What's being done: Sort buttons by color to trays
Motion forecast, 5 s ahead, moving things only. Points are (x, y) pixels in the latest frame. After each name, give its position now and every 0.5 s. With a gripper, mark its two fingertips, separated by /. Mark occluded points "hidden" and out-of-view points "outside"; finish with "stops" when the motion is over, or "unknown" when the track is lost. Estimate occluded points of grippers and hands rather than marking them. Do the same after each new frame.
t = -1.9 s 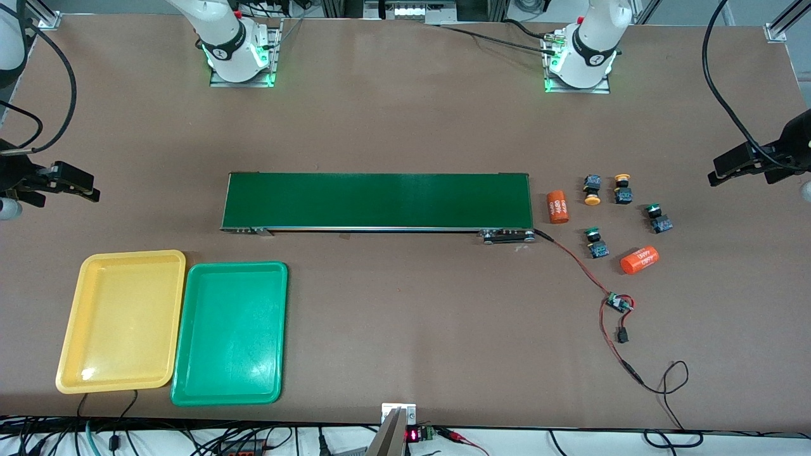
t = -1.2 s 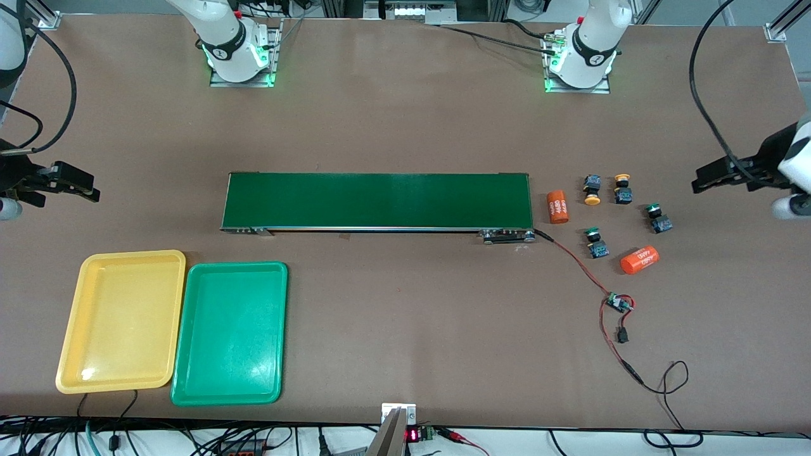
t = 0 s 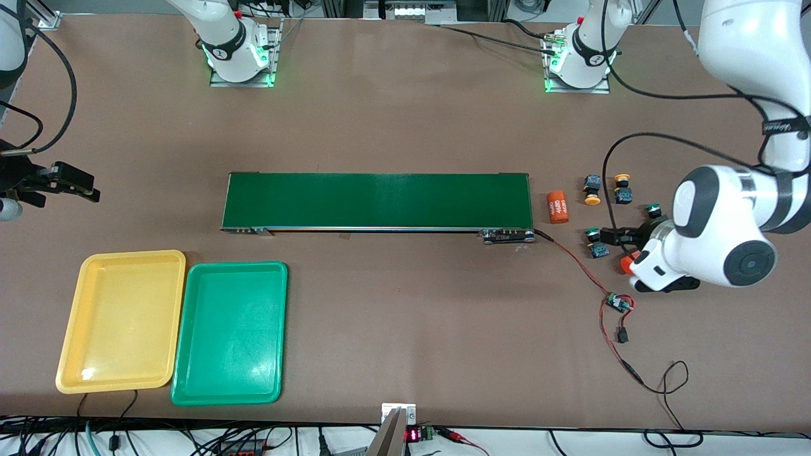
green-capped push button: (596, 243) (596, 243) (596, 243) (596, 243) (596, 243) (598, 242) (585, 233) (552, 217) (525, 204) (514, 199) (504, 197)
robot's left gripper: (604, 232)/(642, 229) (591, 243)/(625, 240) (580, 244)/(613, 240) (576, 248)/(607, 244) (580, 247)/(607, 244) (587, 244)/(601, 242) (580, 242)/(596, 243) (534, 221)/(549, 224) (509, 207)/(524, 208) (501, 199)/(516, 199) (497, 197)/(527, 197)
robot's right gripper: (46, 202)/(96, 198) (46, 202)/(96, 198) (49, 204)/(98, 199) (58, 206)/(106, 202) (68, 208)/(115, 203) (74, 203)/(119, 199) (79, 199)/(124, 194) (85, 197)/(128, 192) (92, 192)/(134, 187) (101, 181)/(140, 177) (121, 167)/(158, 163)

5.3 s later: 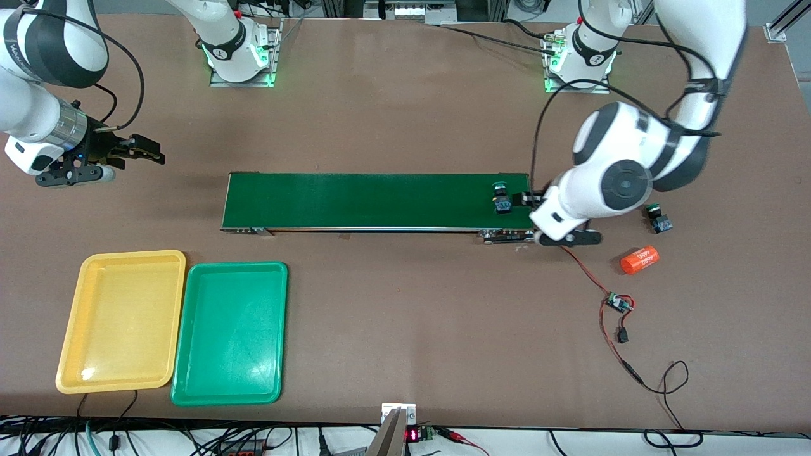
green-capped push button: (502, 198) (494, 198) (486, 198) (479, 198) (470, 198) (462, 198) (454, 198) (447, 198) (439, 198) (431, 198) (424, 198)
orange cylinder: hidden (558, 206) (558, 206) (558, 206) (558, 207) (559, 208) hidden (513, 196) (504, 194) (504, 194) (497, 199)
robot's left gripper: (518, 201)/(555, 200) (552, 212)/(588, 207) (551, 212)/(585, 209) (549, 214)/(581, 213) (546, 205)/(569, 204) (551, 208)/(568, 210) (531, 188)/(543, 202) (516, 191)/(520, 208) (507, 186)/(509, 203) (506, 180)/(512, 206) (533, 190)/(546, 223)
robot's right gripper: (124, 165)/(161, 161) (138, 166)/(176, 162) (169, 170)/(207, 168) (223, 181)/(261, 181) (241, 183)/(278, 183) stops

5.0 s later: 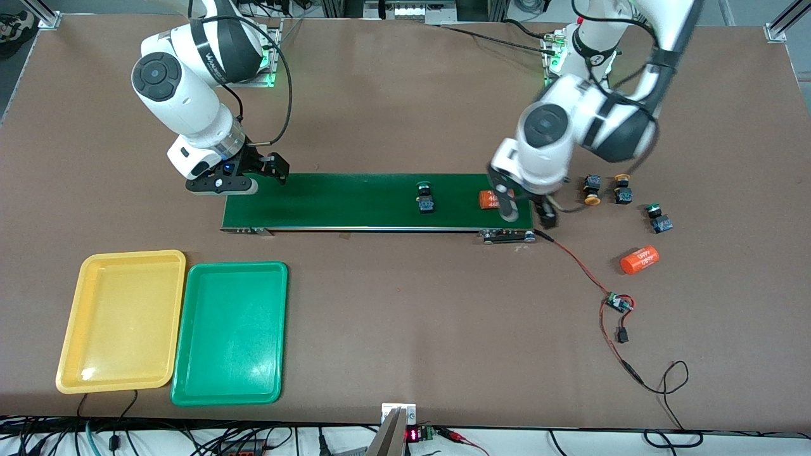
green-capped push button: (424, 198) (418, 198) (411, 198) (402, 198) (395, 198) (387, 198) (381, 198) (374, 198) (366, 198) (360, 198) hidden
orange cylinder: (497, 199) (490, 200) (483, 200) (474, 200) (467, 200) (460, 200) (453, 199) (446, 199) (438, 199) (431, 199) (423, 199)
robot's left gripper: (532, 190)/(545, 223) (572, 202)/(601, 227) (572, 196)/(605, 210) (572, 194)/(606, 204) (575, 195)/(610, 203) (574, 192)/(608, 198) (577, 192)/(609, 197) (579, 187)/(611, 191) (581, 186)/(613, 189) (579, 183)/(610, 186) (576, 181)/(606, 184)
robot's right gripper: (243, 183)/(281, 182) (245, 182)/(282, 182) (260, 184)/(298, 182) (281, 181)/(318, 180) (303, 181)/(339, 180) (322, 179)/(357, 178) (328, 186)/(363, 185) (333, 189)/(367, 187) (338, 195)/(372, 192) (340, 198)/(375, 195) (338, 209)/(371, 205)

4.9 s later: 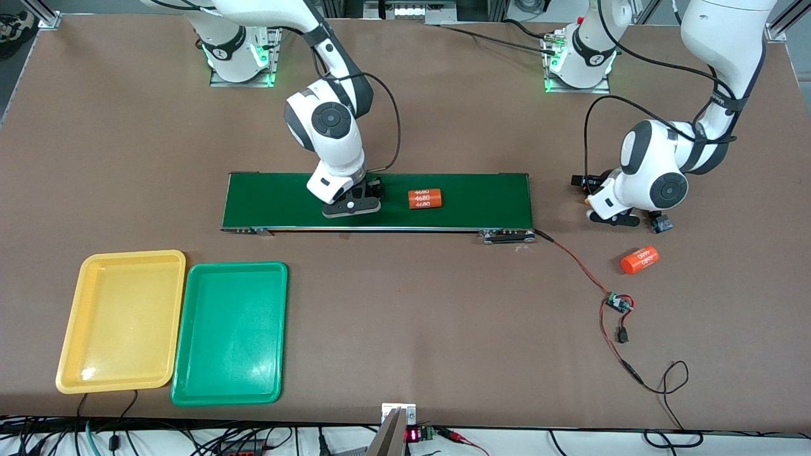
orange cylinder: (424, 199) (417, 199) (410, 199) (403, 199) (395, 199) (387, 199) (379, 199) (372, 199) (365, 199) (357, 199) (350, 199)
yellow-capped push button: (592, 190) (592, 190) (593, 190) hidden hidden hidden (487, 198) (482, 199) (478, 200) (470, 200) (462, 200)
robot's left gripper: (576, 181)/(607, 184) (577, 178)/(600, 181) (584, 180)/(597, 183) (587, 194)/(602, 198) (530, 187)/(545, 191) (493, 181)/(508, 183) (484, 192)/(512, 194) (556, 198)/(591, 195) (604, 195)/(639, 191) (617, 203)/(649, 200) (605, 198)/(635, 196)
robot's right gripper: (339, 208)/(373, 204) (335, 217)/(352, 214) (324, 209)/(339, 208) (294, 233)/(311, 233) (250, 272)/(266, 271) (232, 297)/(249, 296) (211, 314)/(226, 314) (215, 315)/(235, 315) (213, 311)/(249, 310) (216, 291)/(254, 289) (224, 278)/(262, 278)

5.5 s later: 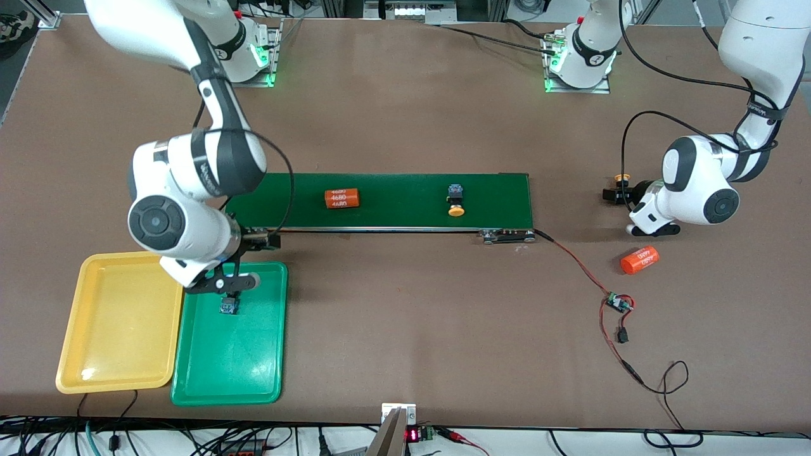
orange cylinder: (342, 199) (335, 199) (328, 199) hidden (313, 199) (306, 199) (298, 199) (291, 198) (284, 198) (277, 198) (270, 199)
yellow-capped push button: (455, 200) (448, 200) (441, 200) (434, 200) (427, 200) (419, 200) (411, 200) (404, 200) (399, 200) hidden hidden
yellow-capped push button: (622, 189) (621, 191) (623, 208) hidden hidden hidden (494, 197) (489, 197) (483, 198) (476, 198) (469, 198)
robot's left gripper: (605, 192)/(633, 191) (612, 192)/(625, 191) (607, 212)/(622, 215) (565, 218)/(580, 224) (509, 201)/(524, 205) (495, 197)/(510, 199) (492, 211)/(526, 212) (569, 231)/(604, 232) (612, 248)/(643, 266) (626, 261)/(653, 287) (628, 257)/(652, 283)
robot's right gripper: (230, 248)/(270, 246) (290, 221)/(329, 218) (306, 218)/(344, 216) (313, 214)/(351, 211) (355, 207)/(392, 207) (363, 199)/(398, 201) (352, 199)/(388, 202) (362, 179)/(396, 183) (367, 180)/(401, 184) (364, 196)/(397, 201) (370, 201)/(391, 204)

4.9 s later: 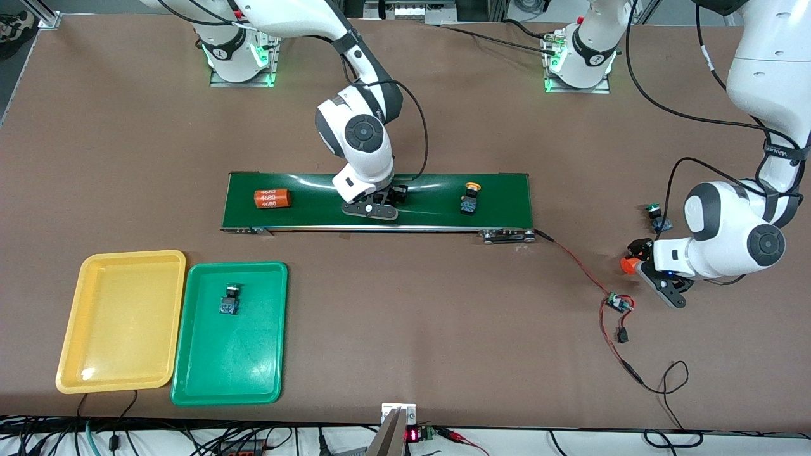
orange cylinder: (271, 199) (264, 198) hidden (247, 198) (243, 198) (235, 198) (228, 197) (200, 210) (190, 214) stops
yellow-capped push button: hidden hidden (313, 242) (241, 262) (177, 271) (137, 280) (127, 288) stops
yellow-capped push button: (470, 198) (464, 198) (456, 198) (449, 198) (442, 198) (434, 198) (427, 198) (419, 198) (411, 198) (404, 198) (396, 198)
orange cylinder: (639, 260) (639, 260) (640, 266) (570, 237) (516, 208) (498, 192) (496, 198) (486, 200) (477, 200) (470, 201) (462, 201)
robot's left gripper: (628, 258)/(652, 283) (629, 253)/(650, 277) (631, 260)/(642, 275) (571, 236)/(578, 255) (508, 200)/(509, 219) (500, 184)/(498, 202) (499, 179)/(496, 210) (569, 213)/(579, 249) (626, 220)/(654, 247) (653, 224)/(687, 241) (649, 222)/(683, 222)
robot's right gripper: (369, 201)/(392, 204) (362, 208)/(377, 210) (307, 239)/(322, 240) (235, 265)/(251, 264) (170, 272)/(186, 270) (128, 281)/(143, 277) (115, 291)/(132, 286) (108, 296)/(144, 285) (146, 284)/(179, 274) (208, 254)/(242, 250) (250, 194)/(285, 194)

